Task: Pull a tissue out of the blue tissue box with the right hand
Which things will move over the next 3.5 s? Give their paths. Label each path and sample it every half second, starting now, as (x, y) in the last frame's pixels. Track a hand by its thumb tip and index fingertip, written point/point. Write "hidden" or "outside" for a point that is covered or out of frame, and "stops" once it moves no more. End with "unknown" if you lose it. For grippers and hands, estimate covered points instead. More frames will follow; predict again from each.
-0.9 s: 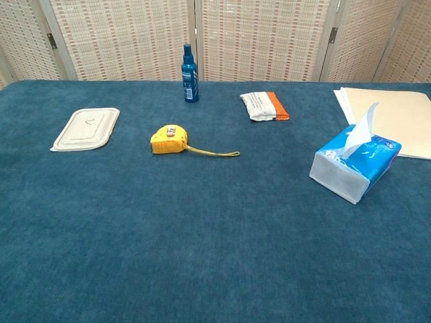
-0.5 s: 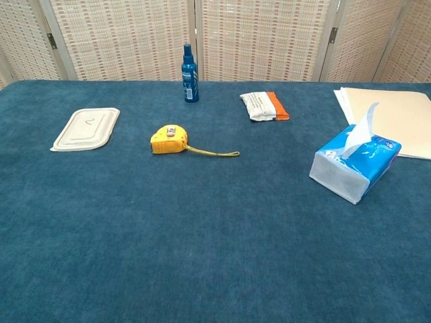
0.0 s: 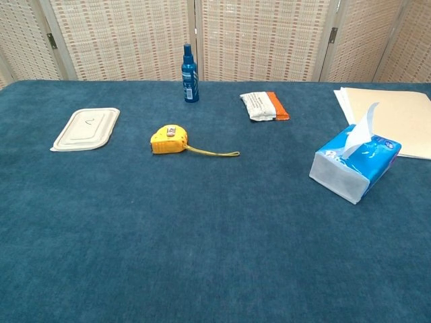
white tissue: (360, 134) (360, 134) (359, 136) (362, 140) (360, 128) (379, 124) (416, 241) hidden
right hand: outside (401, 132)/(385, 101) (379, 138)/(371, 117) (372, 139)/(371, 131) (374, 110)/(370, 101) outside outside outside

